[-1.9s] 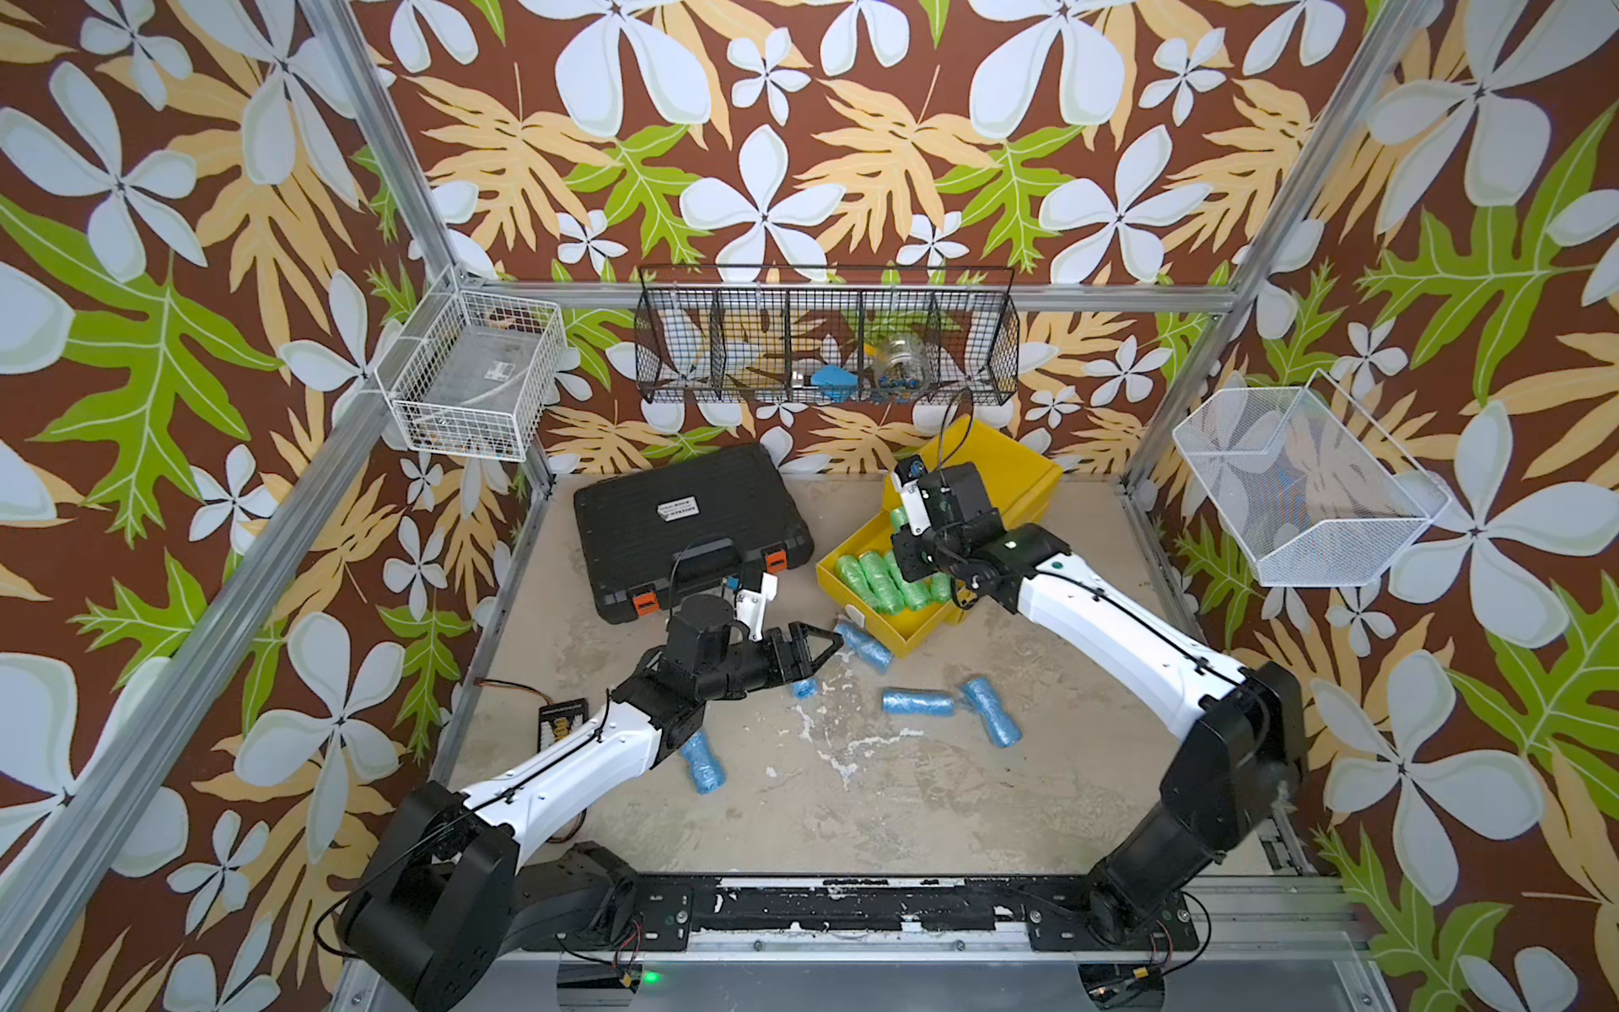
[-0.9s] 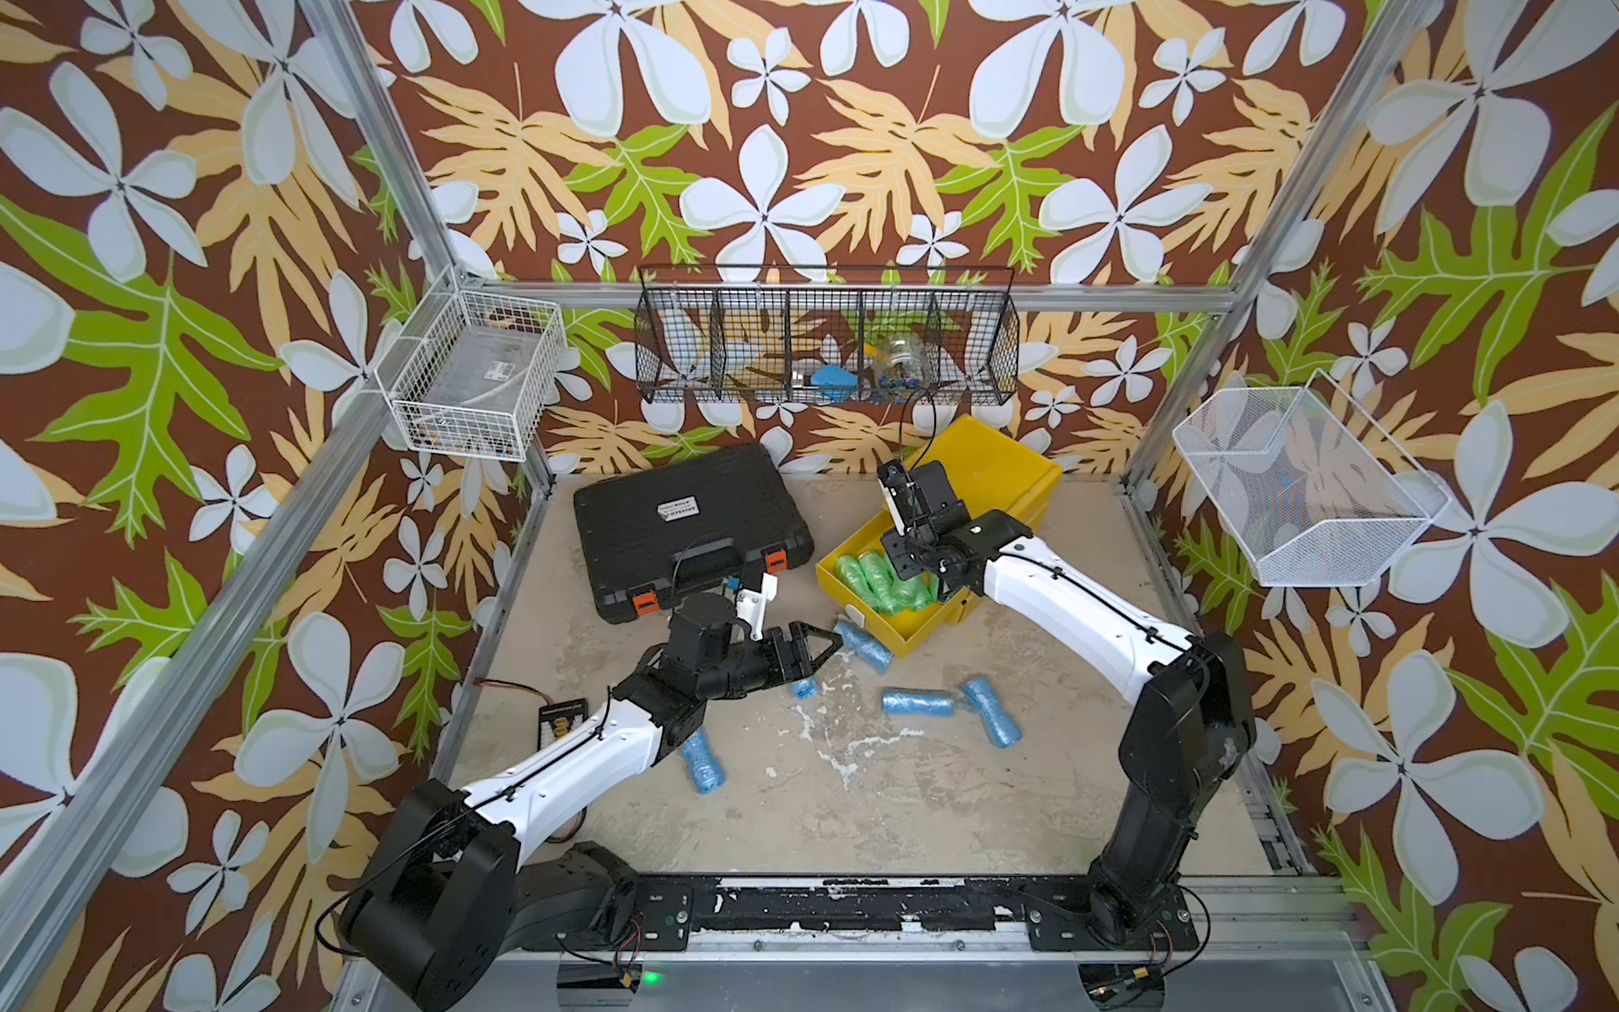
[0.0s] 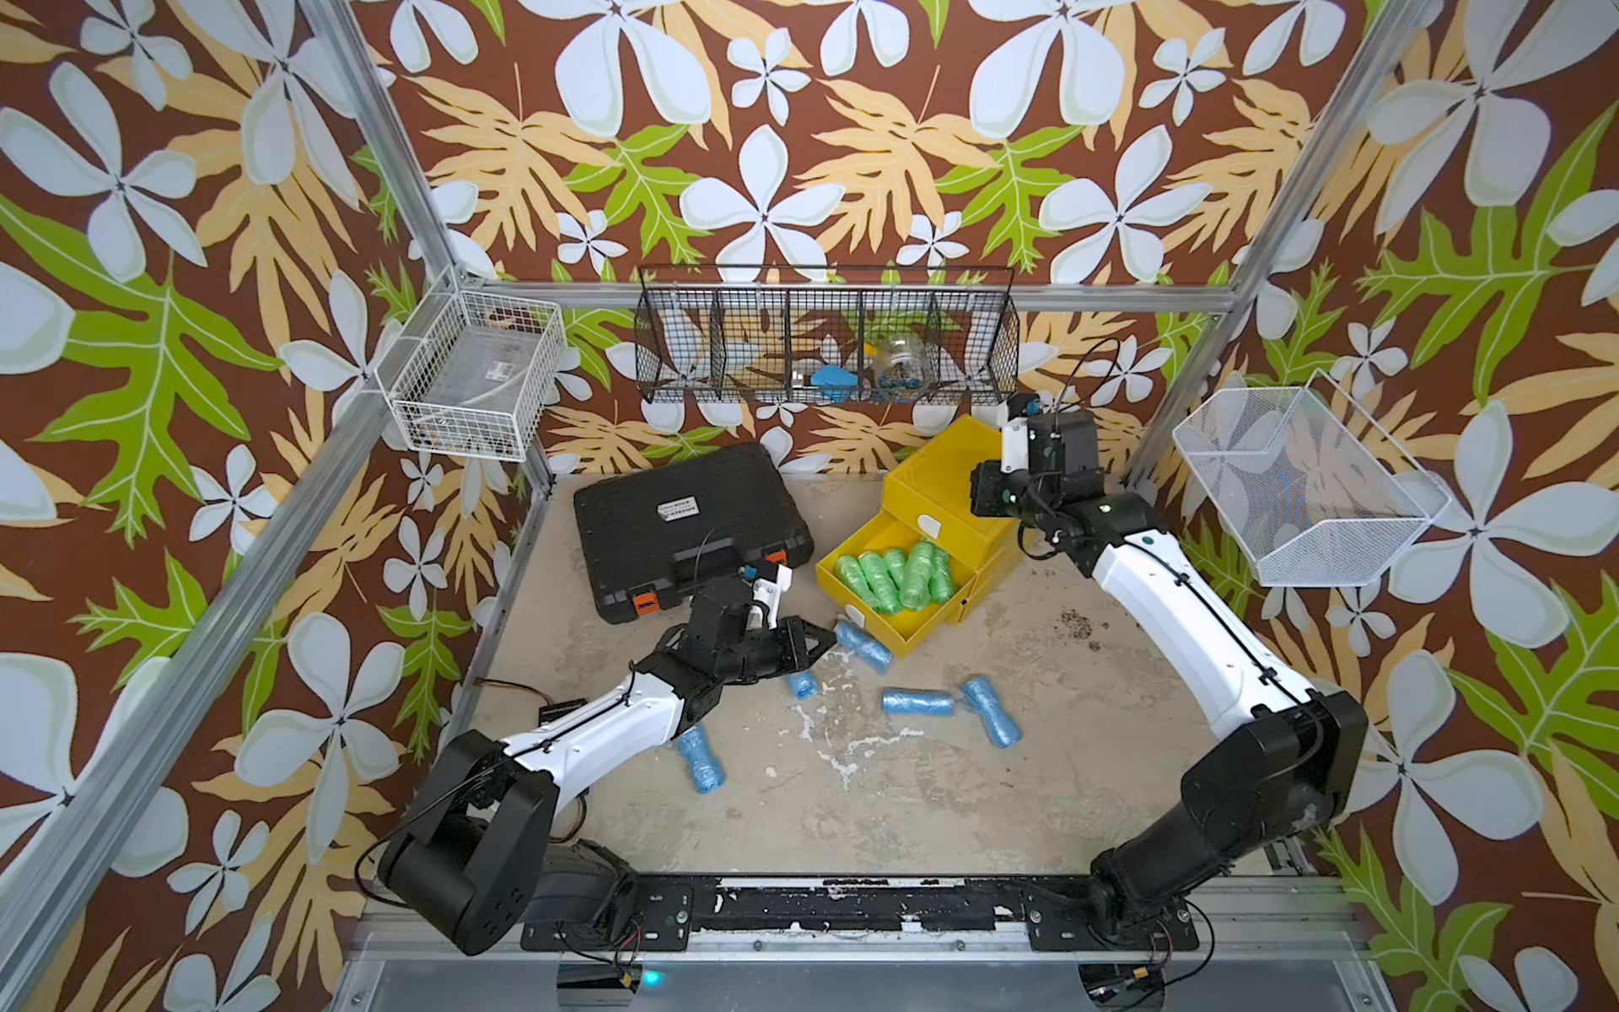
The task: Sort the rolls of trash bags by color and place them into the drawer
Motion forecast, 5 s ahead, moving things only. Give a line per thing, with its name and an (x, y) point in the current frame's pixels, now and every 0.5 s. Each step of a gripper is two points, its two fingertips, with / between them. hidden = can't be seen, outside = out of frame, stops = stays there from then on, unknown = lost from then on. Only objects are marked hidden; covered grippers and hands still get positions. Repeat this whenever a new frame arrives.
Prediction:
yellow drawer: (895, 582) (895, 582) (906, 572) (920, 558) (935, 545) (954, 528) (964, 518) stops
green trash bag roll: (858, 582) (858, 582) (868, 573) (883, 560) (897, 547) (912, 533) hidden hidden hidden hidden hidden
green trash bag roll: (880, 582) (880, 582) (890, 573) (904, 560) (917, 547) (934, 537) hidden hidden hidden hidden hidden
green trash bag roll: (916, 574) (916, 574) (925, 566) (938, 556) (950, 545) hidden hidden hidden hidden hidden hidden
green trash bag roll: (939, 574) (939, 574) (946, 567) (957, 557) (968, 547) hidden hidden hidden hidden hidden hidden
robot's left gripper: (829, 641)/(836, 639) (837, 636)/(843, 634) (848, 627)/(854, 625) (866, 604)/(871, 602) (898, 582)/(904, 580) (917, 567)/(925, 562) (927, 563)/(940, 554) (900, 596)/(917, 580) (901, 593)/(916, 571) (909, 590)/(922, 567) (918, 594)/(928, 573)

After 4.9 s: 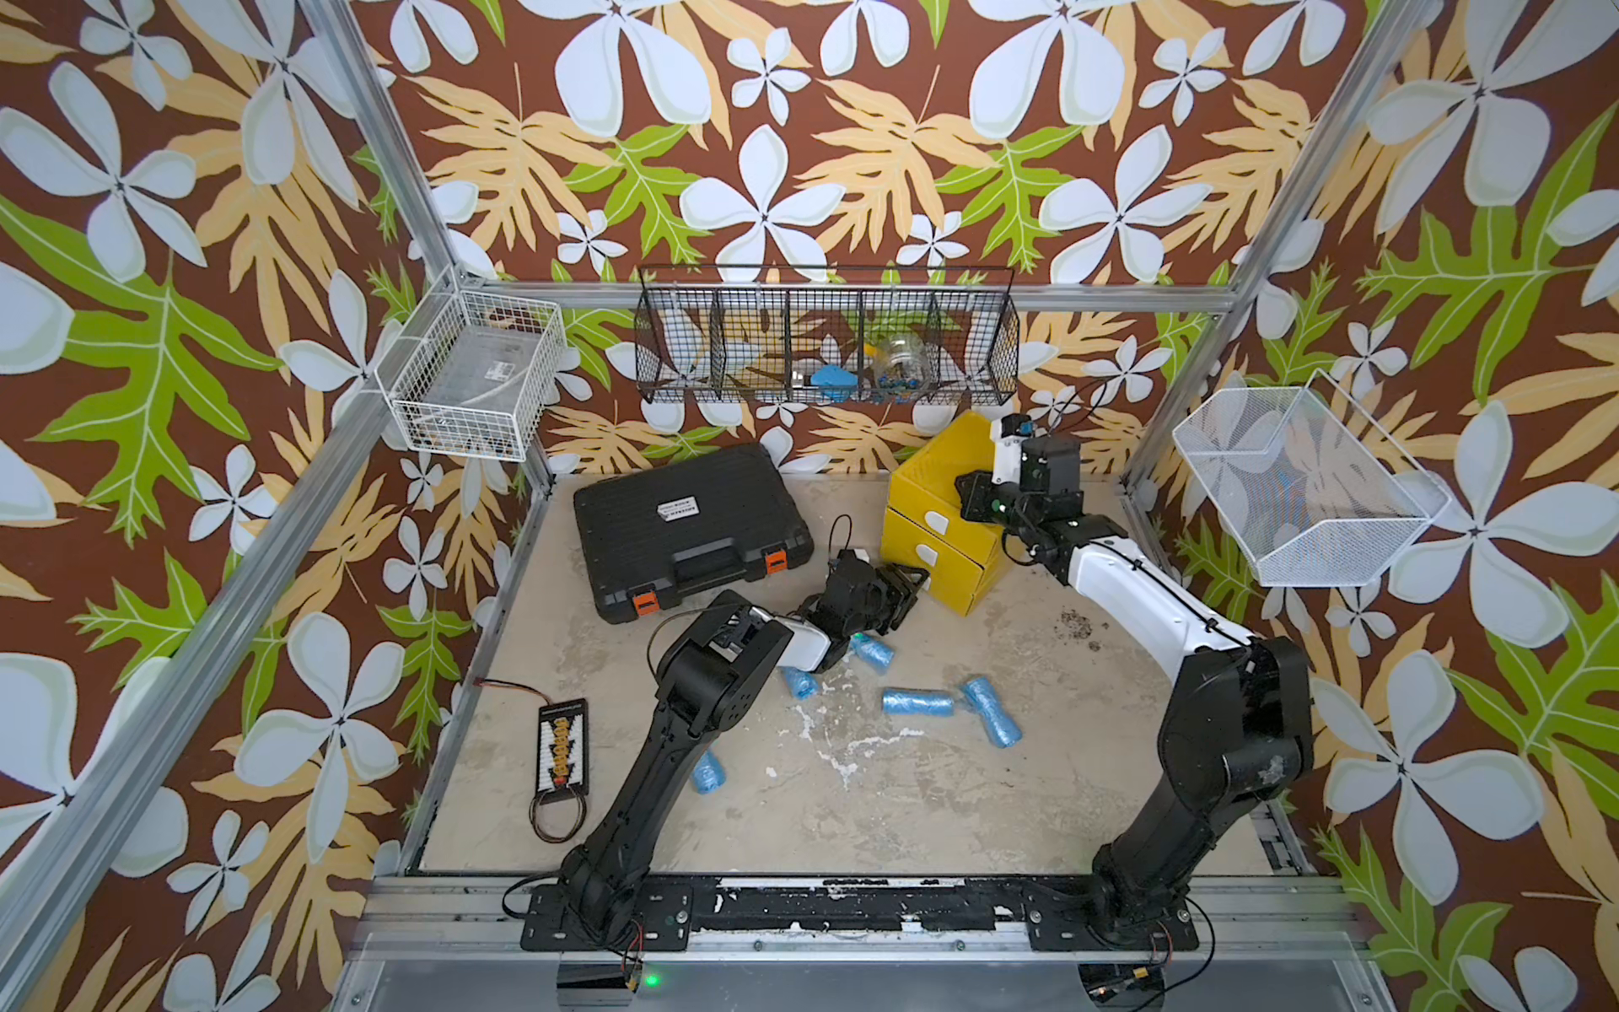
yellow drawer: (961, 541) (961, 541) (957, 547) (954, 552) (954, 552) (954, 552) (954, 552) (956, 546) (912, 589) stops
blue trash bag roll: (865, 645) (865, 645) (861, 651) (847, 663) (841, 667) (842, 665) (845, 665) (845, 663) (815, 686) stops
robot's left gripper: (917, 595)/(928, 573) (920, 583)/(924, 573) (917, 587)/(918, 584) (891, 617)/(894, 612) (904, 602)/(914, 582) (911, 597)/(920, 577) (913, 600)/(922, 579) (914, 596)/(921, 582) (903, 605)/(909, 597) (873, 631)/(879, 624) (863, 628)/(876, 612)

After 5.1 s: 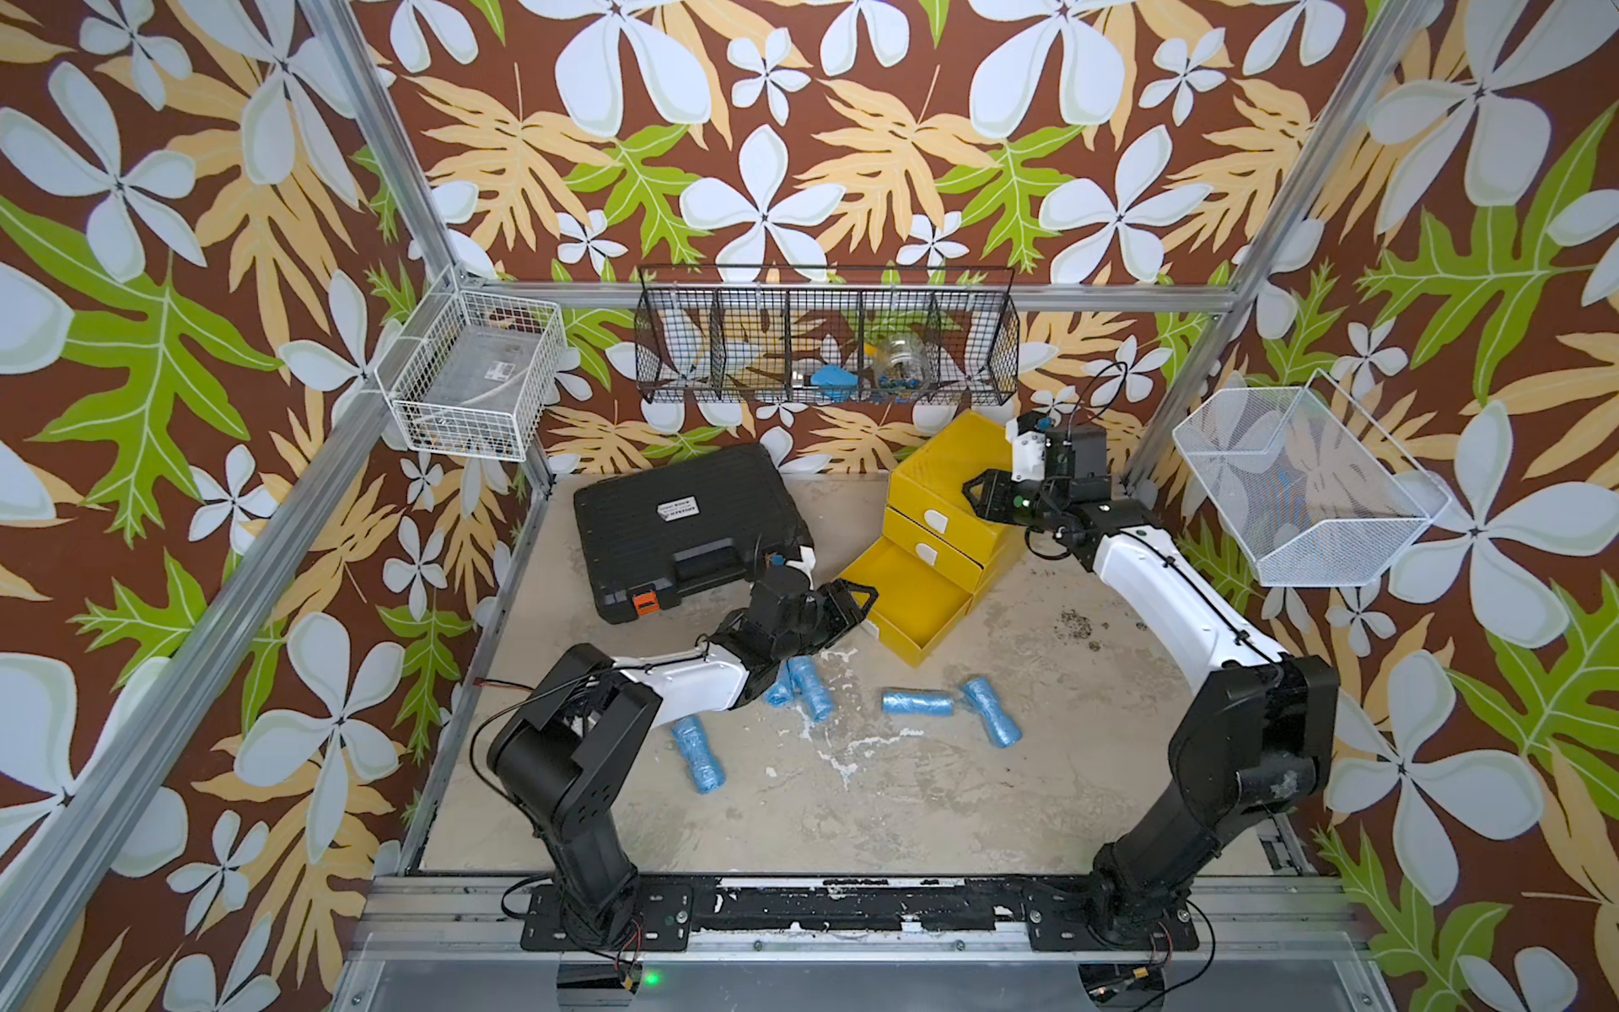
blue trash bag roll: (774, 676) (774, 676) (774, 676) (774, 676) (770, 670) (822, 607) (905, 594) (930, 593) hidden hidden (931, 622)
robot's left gripper: (865, 617)/(881, 600) (830, 621)/(855, 609) (755, 655)/(793, 645) (759, 670)/(791, 663) (762, 666)/(778, 662) (813, 596)/(825, 597) (911, 585)/(921, 591) (930, 587)/(941, 594) (920, 600)/(947, 617) (903, 589)/(934, 603) (833, 650)/(861, 653)
robot's right gripper: (958, 483)/(970, 485) (972, 496)/(997, 500) (932, 617)/(962, 613) (926, 630)/(956, 624) (926, 633)/(956, 627) (958, 615)/(988, 614) (991, 603)/(1020, 605) (995, 608)/(1024, 610) (995, 609)/(1024, 610) (989, 607)/(1019, 609) (943, 628)/(969, 627)

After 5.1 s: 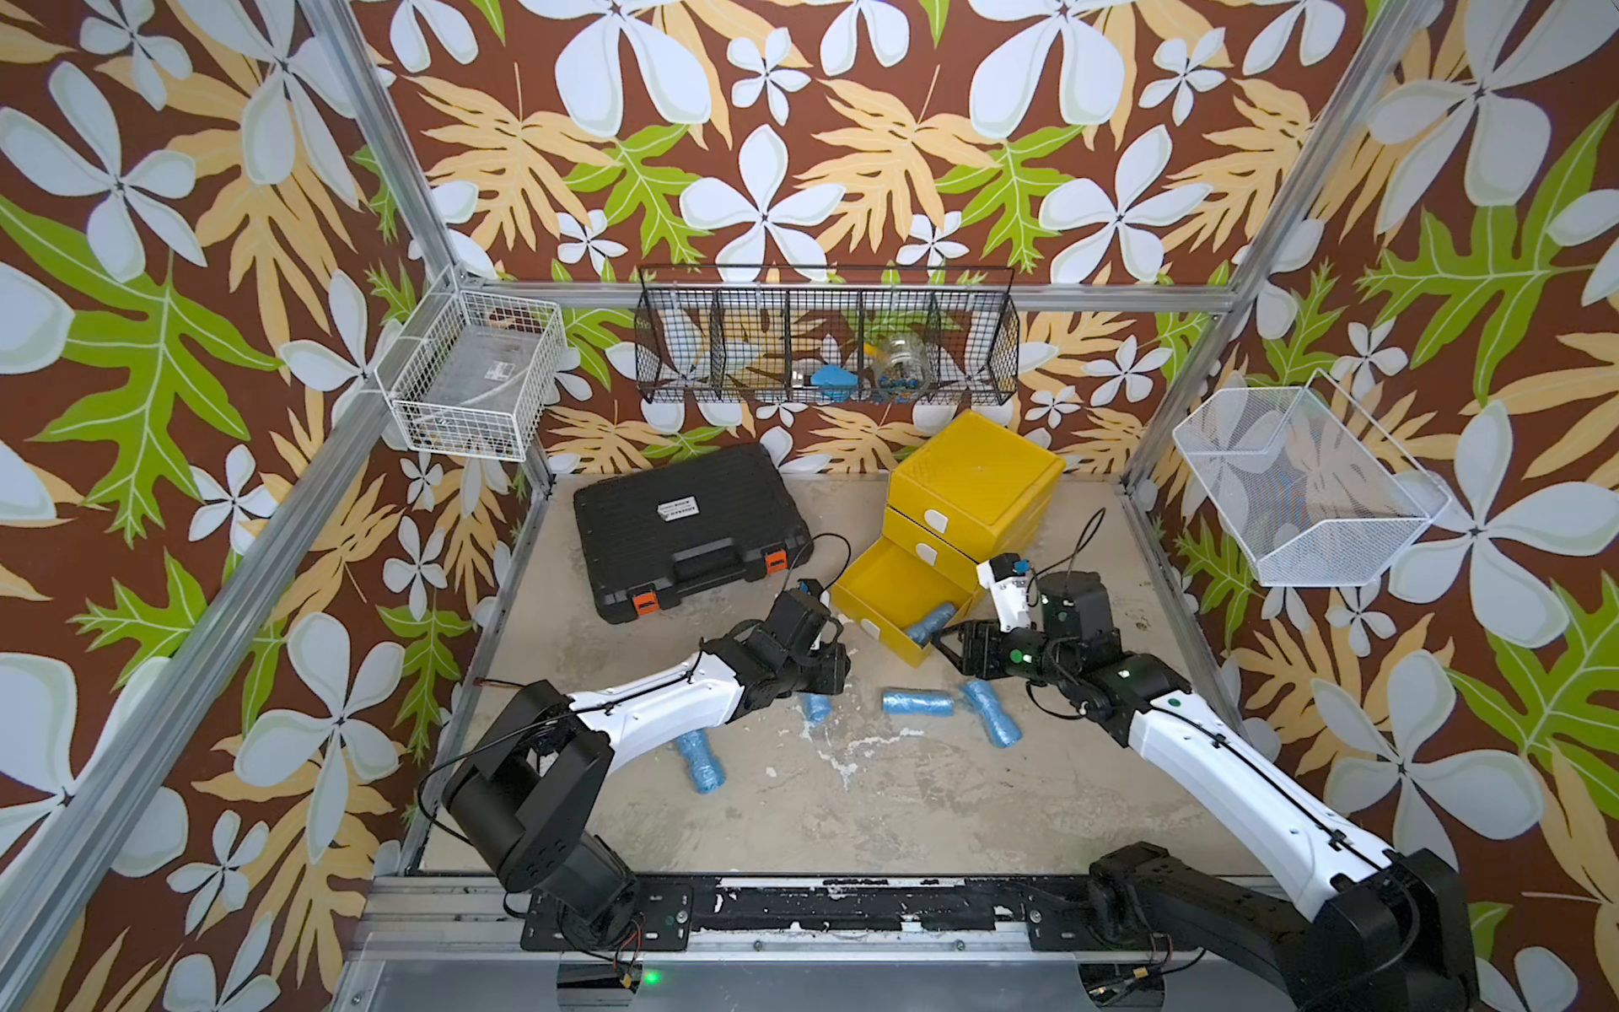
blue trash bag roll: (809, 686) (815, 688) (846, 641) (885, 605) (912, 596) (910, 606) (908, 612) (908, 612) hidden hidden (908, 612)
blue trash bag roll: (696, 751) (696, 751) (696, 751) (696, 751) (696, 751) (696, 751) (696, 751) (696, 751) (696, 751) (707, 749) (745, 713)
robot's left gripper: (819, 664)/(849, 667) (804, 687)/(829, 689) (837, 651)/(850, 653) (901, 594)/(913, 599) (916, 595)/(927, 603) (906, 591)/(932, 607) (866, 588)/(897, 597) (732, 675)/(781, 662) (689, 751)/(736, 720) (687, 768)/(717, 747) (743, 725)/(745, 724)
robot's right gripper: (933, 637)/(958, 635) (930, 641)/(956, 639) (937, 633)/(964, 631) (966, 616)/(993, 617) (975, 618)/(1003, 620) (975, 618)/(1002, 619) (967, 621)/(993, 621) (867, 665)/(895, 651) (827, 681)/(853, 665) (829, 680)/(855, 665) (889, 634)/(916, 626)

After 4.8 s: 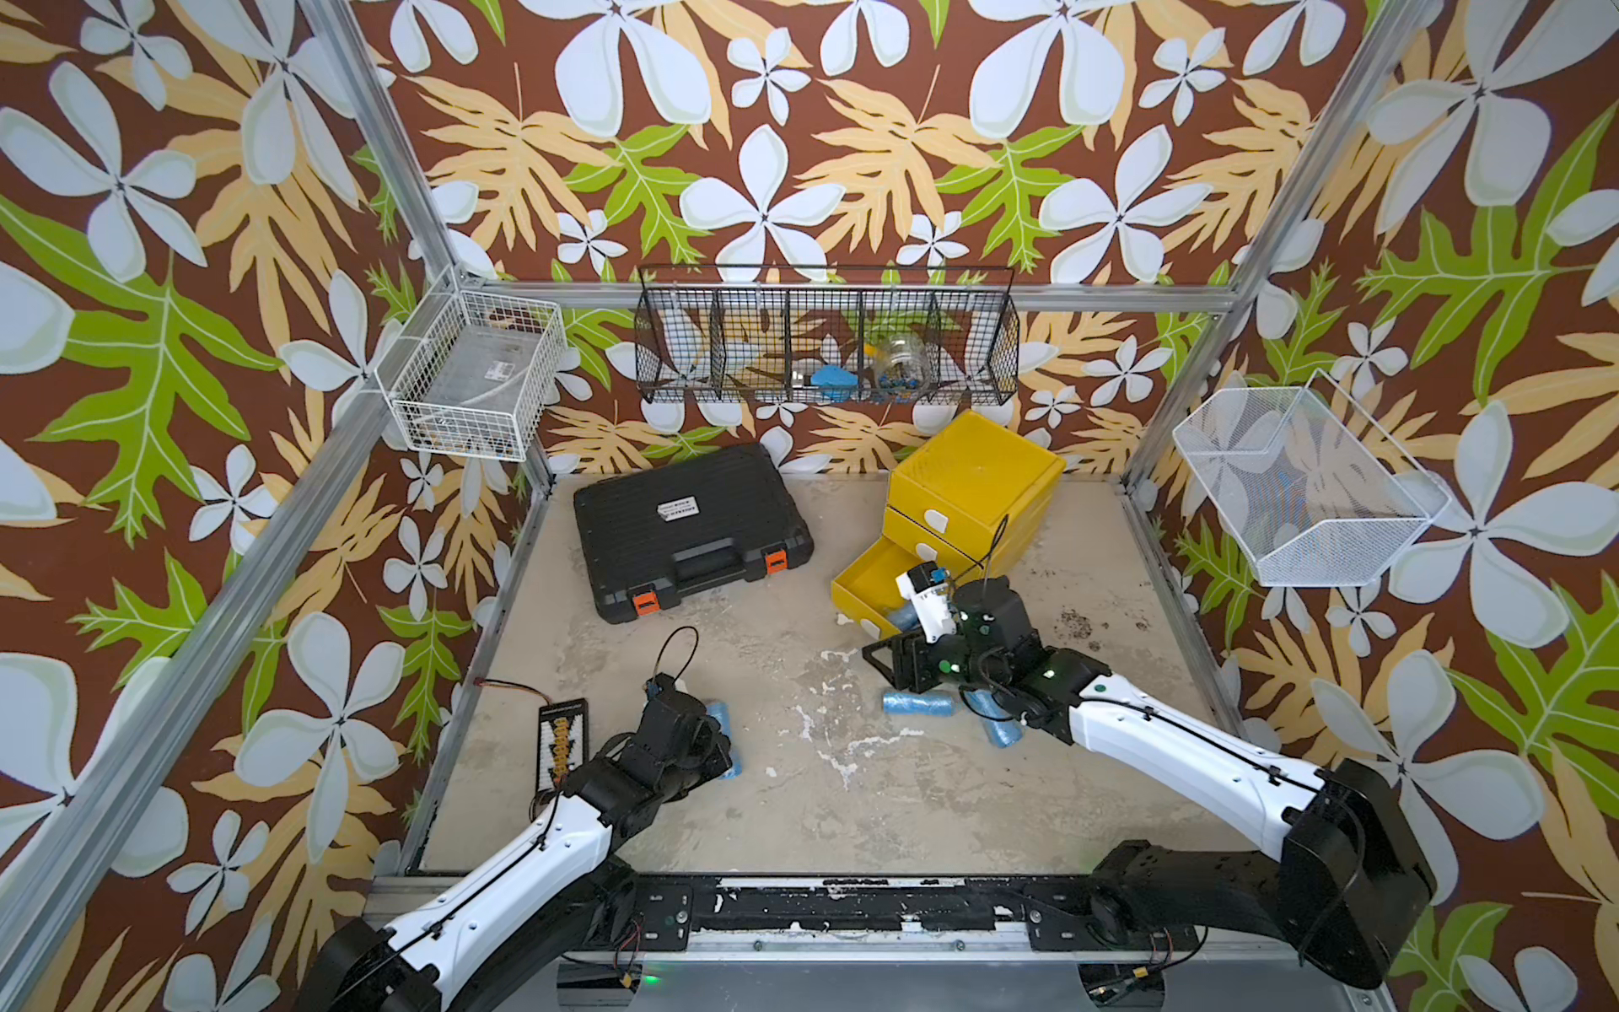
blue trash bag roll: (721, 739) (795, 664) (872, 593) (894, 581) hidden (873, 577) stops
blue trash bag roll: (918, 701) (918, 701) (918, 701) (918, 701) (918, 701) (918, 701) (918, 701) (918, 701) hidden (913, 703) (924, 665)
robot's left gripper: (720, 747)/(727, 744) (797, 662)/(803, 662) (880, 595)/(886, 597) (898, 587)/(904, 591) (886, 592)/(906, 605) (885, 574)/(908, 584) (856, 651)/(879, 654) (902, 663)/(930, 684) (917, 686)/(943, 719) (914, 708)/(922, 718) (928, 665)/(936, 674)
robot's right gripper: (862, 653)/(889, 643) (952, 618)/(978, 619) (976, 620)/(998, 624) (976, 620)/(998, 624) (976, 620)/(998, 624) (983, 626)/(1007, 630) (955, 671)/(986, 670) (995, 658)/(1029, 671) (1002, 659)/(1031, 674) (1005, 659)/(1032, 673) (986, 645)/(1012, 652)

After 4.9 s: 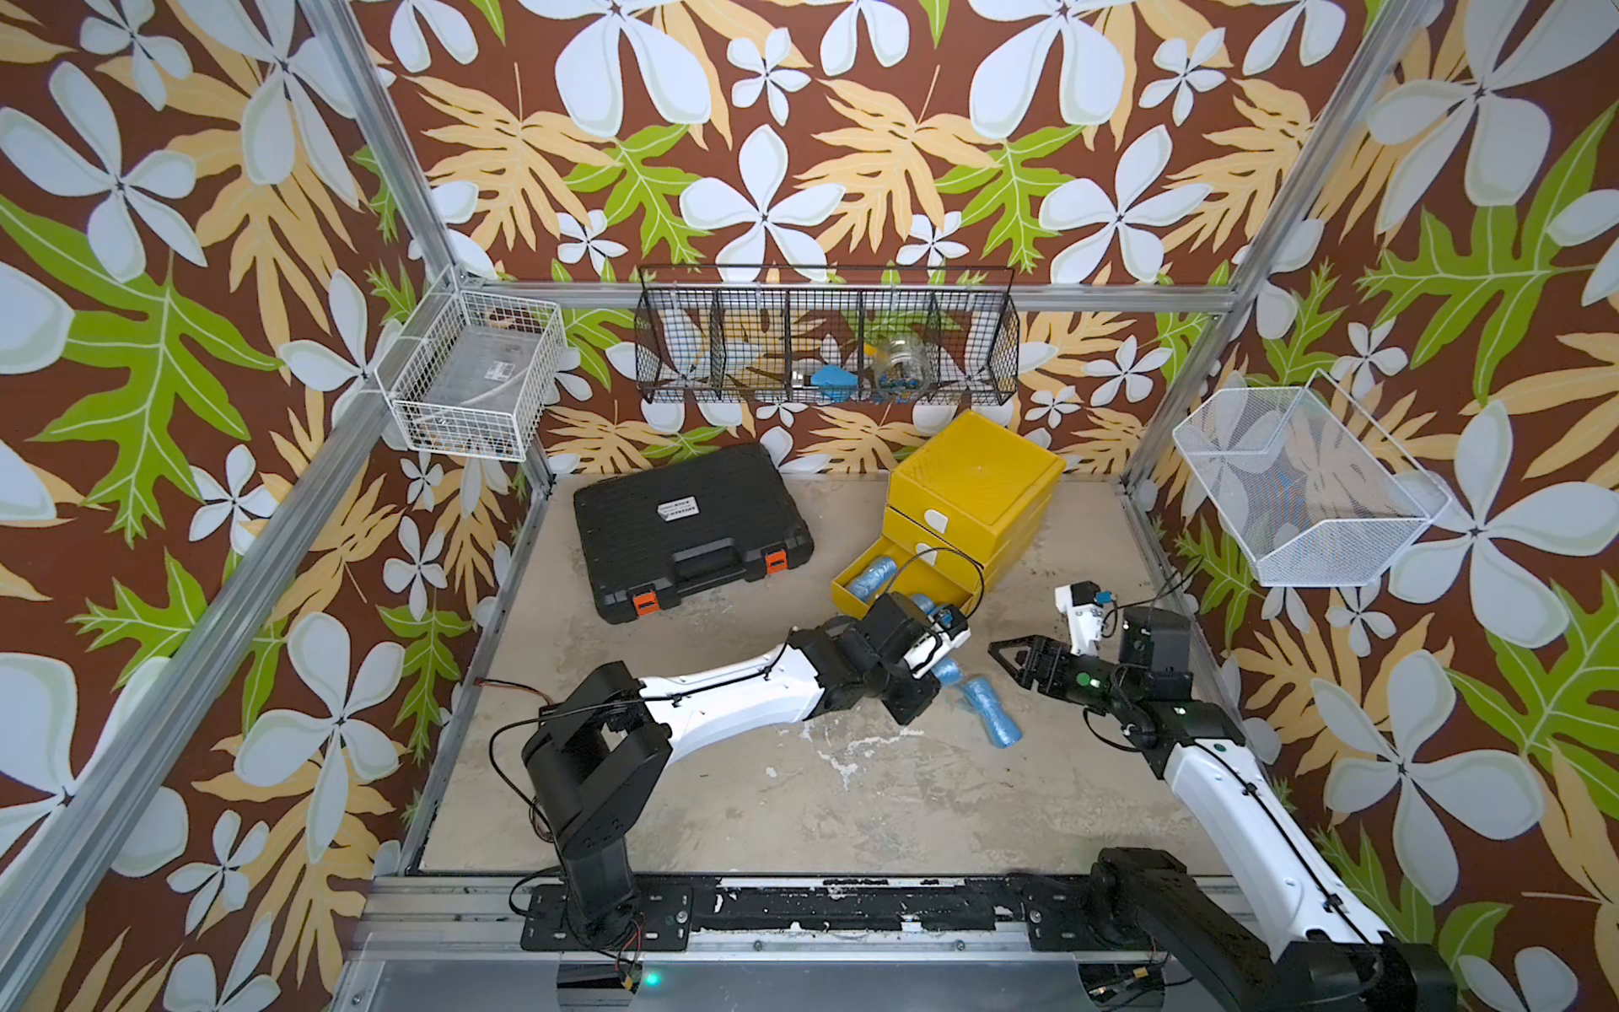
blue trash bag roll: (926, 678) (913, 582) (902, 586) (893, 589) (888, 595) (888, 595) (888, 595) (888, 595) (888, 595) (888, 595) hidden
blue trash bag roll: (992, 711) (992, 711) (992, 711) (992, 711) (992, 711) (990, 712) (971, 680) (951, 655) (937, 652) (923, 648) (916, 618)
robot's left gripper: (928, 679)/(936, 688) (916, 582)/(924, 590) (901, 571)/(909, 577) (889, 577)/(914, 591) (874, 572)/(904, 584) (845, 643)/(872, 649) (871, 689)/(891, 691) (916, 681)/(926, 682) (918, 655)/(934, 661) (928, 656)/(932, 657) (914, 608)/(922, 612)
robot's right gripper: (991, 647)/(1016, 656) (989, 624)/(1018, 628) (991, 625)/(1021, 629) (983, 642)/(1014, 646) (963, 679)/(994, 682) (964, 697)/(996, 699) (961, 660)/(977, 661) (922, 630)/(931, 632) (904, 631)/(911, 633) (901, 620)/(913, 624) (984, 568)/(1014, 578)

